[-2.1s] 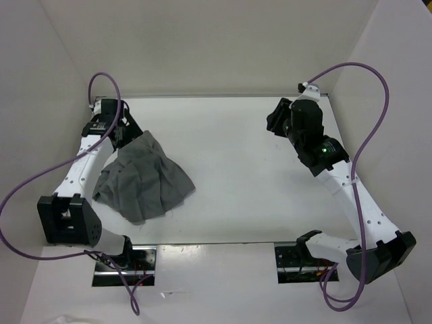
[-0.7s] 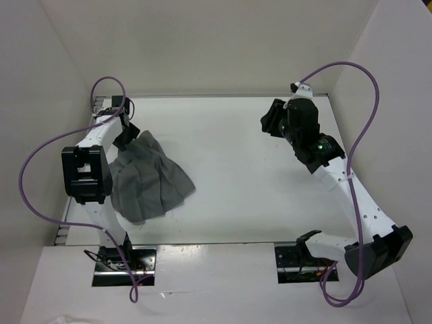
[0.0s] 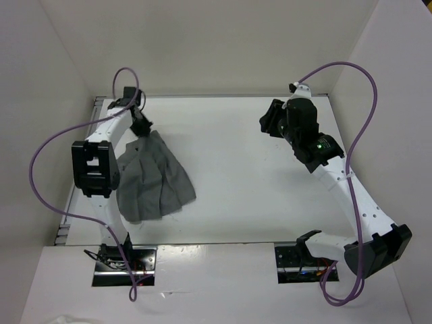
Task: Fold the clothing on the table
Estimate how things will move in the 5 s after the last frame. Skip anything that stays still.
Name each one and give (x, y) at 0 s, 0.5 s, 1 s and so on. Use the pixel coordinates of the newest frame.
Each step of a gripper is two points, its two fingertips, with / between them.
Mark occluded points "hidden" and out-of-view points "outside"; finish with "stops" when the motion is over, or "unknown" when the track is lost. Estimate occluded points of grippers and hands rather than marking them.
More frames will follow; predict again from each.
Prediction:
grey pleated skirt: (154, 179) (209, 118) (208, 146) (207, 152) (207, 152) (207, 152) (203, 151) (207, 145) (214, 144) (219, 168) (219, 187)
robot's left gripper: (148, 134)/(148, 134) (197, 75)/(197, 75) (167, 116)/(167, 116) (161, 139)/(161, 139) (158, 141)/(158, 141) (155, 143)/(155, 143) (155, 144)/(155, 144) (159, 130)/(159, 130) (161, 116)/(161, 116) (152, 139)/(152, 139) (164, 141)/(169, 136)
robot's right gripper: (261, 119)/(271, 121) (267, 117)/(276, 120) (265, 118)/(276, 121) (226, 137)/(237, 135) (191, 183)/(199, 171) (191, 190)/(198, 179) (189, 172)/(189, 172) (238, 115)/(238, 115) (243, 114)/(243, 114) (283, 142)/(283, 142) (241, 143)/(241, 143)

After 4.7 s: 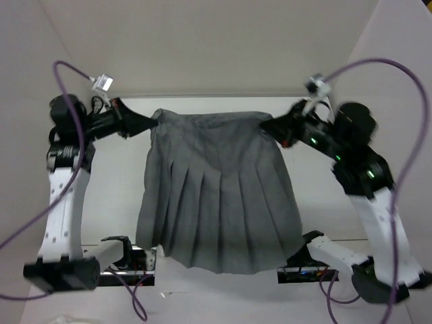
grey pleated skirt: (219, 194) (219, 180) (222, 176) (224, 173) (224, 172) (224, 171) (224, 169) (224, 168) (223, 169) (226, 179) (230, 193)
robot's left gripper: (157, 121)/(157, 121) (159, 144)/(169, 134) (183, 117)/(198, 118) (200, 112)/(213, 117) (203, 116)/(214, 121) (208, 122)/(213, 125) (203, 116)/(212, 120) (198, 114)/(207, 119) (203, 120)/(208, 123) (208, 130)/(208, 130) (209, 143)/(209, 143)
robot's right gripper: (260, 121)/(260, 121) (255, 142)/(255, 142) (260, 138)/(263, 139) (261, 138)/(264, 139) (263, 139)/(266, 140) (265, 140)/(268, 141) (265, 140)/(268, 141) (264, 143)/(267, 144) (265, 143)/(268, 144) (266, 141)/(271, 143) (272, 140)/(277, 142)

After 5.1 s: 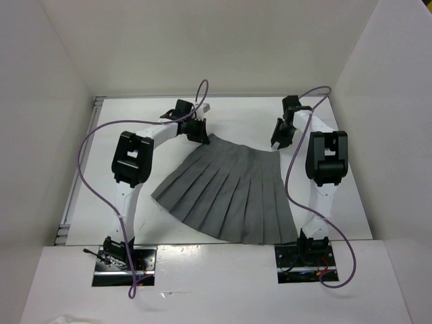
grey pleated skirt: (230, 194) (229, 194) (228, 194) (228, 194) (226, 194) (223, 193) (221, 191) (220, 191) (214, 119) (217, 99) (233, 164)
robot's left gripper: (208, 143)/(208, 143) (203, 141)/(203, 141) (203, 143)/(203, 143) (200, 144)/(200, 144) (199, 144)/(199, 144) (187, 148)/(187, 148) (187, 144)/(187, 144) (187, 144)/(187, 144) (181, 81)/(181, 81) (182, 98)/(182, 98) (187, 175)/(187, 175)
robot's right gripper: (273, 146)/(278, 148) (273, 154)/(279, 156) (271, 152)/(277, 154) (272, 157)/(278, 160) (268, 161)/(268, 161) (266, 160)/(266, 160) (266, 153)/(270, 156) (260, 155)/(260, 155) (273, 87)/(273, 87) (272, 113)/(272, 113) (261, 174)/(261, 174)

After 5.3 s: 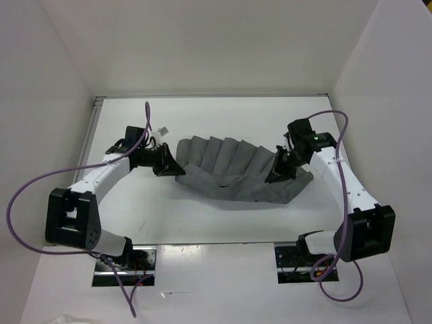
grey pleated skirt: (240, 171) (236, 173) (235, 169) (236, 168) (237, 168) (237, 168) (238, 168) (241, 168) (235, 167) (229, 165) (222, 156)
robot's left gripper: (184, 173)/(184, 173) (178, 164)/(178, 164) (186, 146)/(186, 146) (194, 147)/(194, 147) (160, 127)/(179, 120) (163, 171)/(180, 163) (178, 168)/(190, 159) (193, 169)/(193, 169) (186, 153)/(186, 153) (185, 155)/(185, 155) (188, 144)/(188, 144)
robot's right gripper: (267, 181)/(267, 181) (276, 172)/(276, 172) (276, 160)/(276, 160) (278, 155)/(280, 155) (273, 129)/(283, 133) (253, 137)/(263, 140) (254, 136)/(265, 138) (250, 147)/(257, 148) (230, 175)/(230, 175) (222, 175)/(222, 175) (214, 176)/(214, 176)

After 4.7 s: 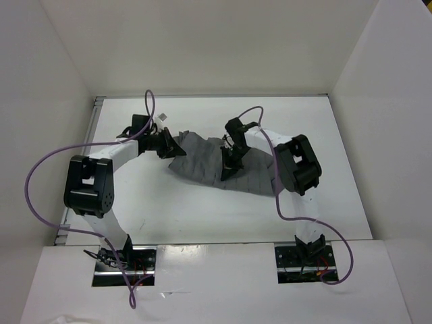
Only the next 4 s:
grey pleated skirt: (228, 165) (218, 151) (222, 152) (225, 154) (233, 156) stops
robot's left gripper: (185, 153)/(185, 153) (192, 135)/(192, 135) (194, 136)/(194, 136) (218, 143)/(218, 143) (238, 156)/(238, 156) (240, 150)/(247, 147) (251, 135)/(262, 129) (194, 144)/(201, 140) (184, 164)/(197, 159)
robot's right gripper: (222, 180)/(222, 180) (203, 168)/(203, 168) (236, 147)/(238, 147) (251, 163)/(253, 164) (245, 170)/(246, 170) (246, 171)/(248, 171) (268, 133)/(270, 134) (253, 163)/(256, 164) (258, 174)/(261, 175)

